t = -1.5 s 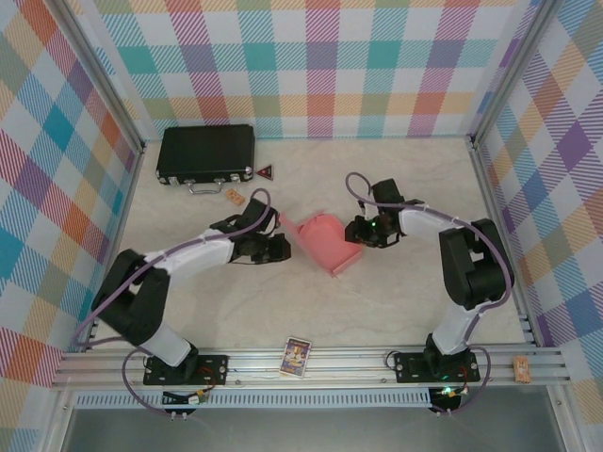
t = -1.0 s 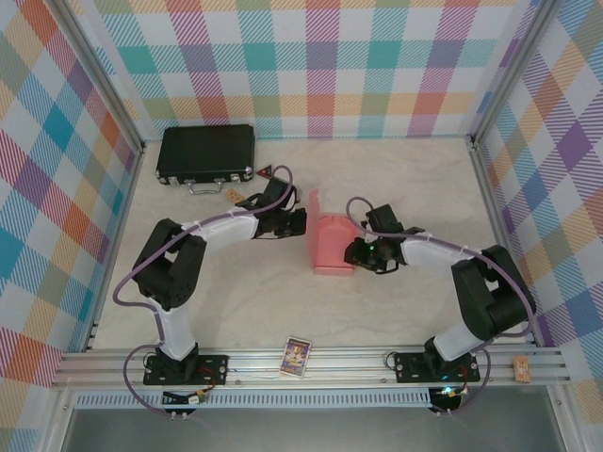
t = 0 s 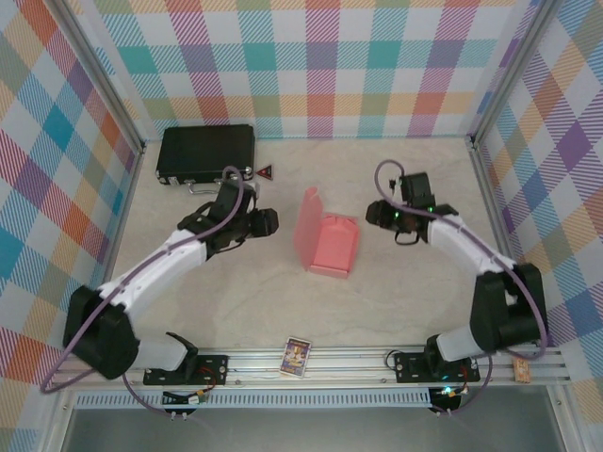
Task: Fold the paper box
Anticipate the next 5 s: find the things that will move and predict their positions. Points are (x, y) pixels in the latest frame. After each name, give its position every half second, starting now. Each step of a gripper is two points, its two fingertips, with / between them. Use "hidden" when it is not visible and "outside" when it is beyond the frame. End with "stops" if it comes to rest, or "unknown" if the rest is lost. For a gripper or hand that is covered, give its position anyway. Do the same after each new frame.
robot's left gripper: (257, 222)/(274, 220) (278, 252)/(299, 254) (285, 249)/(307, 251) (268, 251)/(289, 254) (275, 276)/(296, 282) (281, 269)/(305, 277) (278, 241)/(300, 247) (284, 231)/(308, 239) (267, 232)/(293, 238) (266, 265)/(287, 264) (281, 262)/(298, 260)
robot's right gripper: (370, 215)/(382, 219) (350, 190)/(361, 191) (339, 203)/(348, 204) (344, 216)/(355, 218) (355, 214)/(366, 217) (354, 228)/(364, 233) (349, 243)/(359, 247) (349, 246)/(360, 250) (351, 240)/(363, 246) stops

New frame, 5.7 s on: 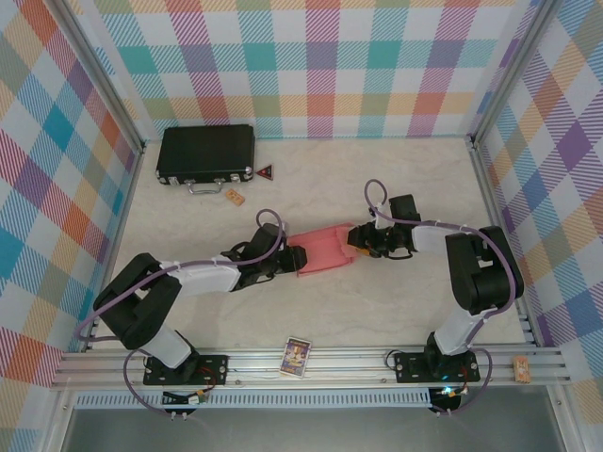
robot's right gripper: (345, 243)/(353, 248) (343, 245)/(349, 249) (340, 247)/(347, 250) (343, 248)/(349, 250) (347, 249)/(352, 250) (349, 249)/(353, 250) (350, 247)/(352, 248) (349, 244)/(352, 245) (345, 245)/(356, 246) (342, 235)/(353, 238) (345, 233)/(353, 235)

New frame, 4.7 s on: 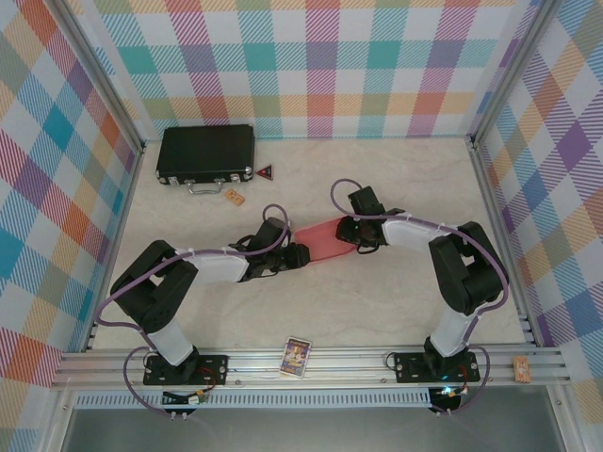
pink paper box: (323, 240) (323, 238) (321, 234) (318, 228) (314, 222) (310, 220) (312, 221) (315, 224) (318, 226) (320, 228) (322, 230)
robot's left gripper: (299, 258)/(308, 256) (299, 258)/(308, 256) (298, 256)/(306, 254) (298, 254)/(307, 253) (291, 249)/(306, 246) (287, 240)/(303, 236) (291, 240)/(302, 236) (289, 242)/(300, 239) (292, 244)/(300, 242) (291, 248)/(299, 245) (290, 251)/(299, 248)
robot's right gripper: (342, 233)/(353, 236) (347, 233)/(353, 235) (348, 232)/(351, 233) (346, 229)/(349, 229) (343, 226)/(346, 226) (342, 224)/(344, 224) (341, 225)/(345, 224) (341, 232)/(353, 231) (337, 237)/(350, 238) (339, 236)/(353, 239) (341, 243)/(358, 244)

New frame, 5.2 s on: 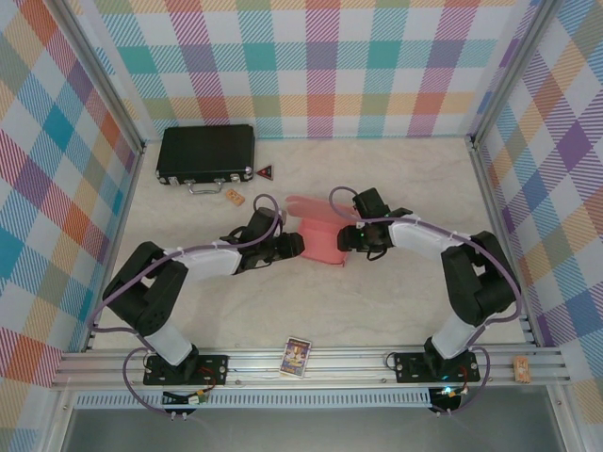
robot's left gripper: (289, 246)/(300, 244) (280, 243)/(294, 240) (262, 237)/(284, 238) (256, 212)/(282, 222) (272, 204)/(288, 219) (284, 205)/(292, 217) (290, 208)/(295, 217) (293, 209)/(297, 217) (297, 215)/(299, 219) stops
robot's right gripper: (343, 245)/(361, 245) (346, 250)/(367, 249) (349, 253)/(370, 248) (356, 247)/(374, 238) (354, 250)/(368, 236) (357, 244)/(370, 231) (354, 237)/(363, 226) (354, 227)/(360, 219) (356, 228)/(359, 224) stops

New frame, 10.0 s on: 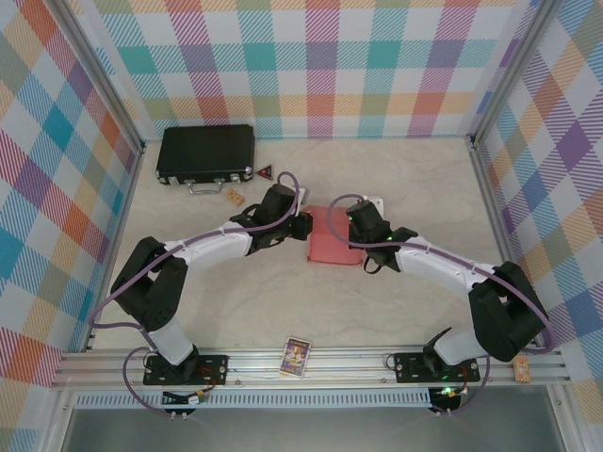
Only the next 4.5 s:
pink paper box: (335, 234) (336, 235) (337, 236) (338, 236) (338, 237) (338, 241) (339, 247) stops
robot's left gripper: (308, 222)/(311, 222) (307, 223)/(312, 224) (311, 226)/(313, 226) (313, 227)/(313, 227) (317, 231)/(317, 231) (317, 237)/(317, 237) (318, 244)/(318, 244) (319, 246)/(319, 246) (319, 246)/(319, 246) (314, 252)/(315, 253)
robot's right gripper: (363, 229)/(364, 229) (365, 229)/(365, 229) (365, 231)/(366, 231) (365, 231)/(366, 231) (368, 237)/(369, 237) (368, 240)/(369, 240) (368, 247)/(372, 247) (365, 248)/(375, 248) (364, 257)/(379, 257) (362, 270)/(379, 269)

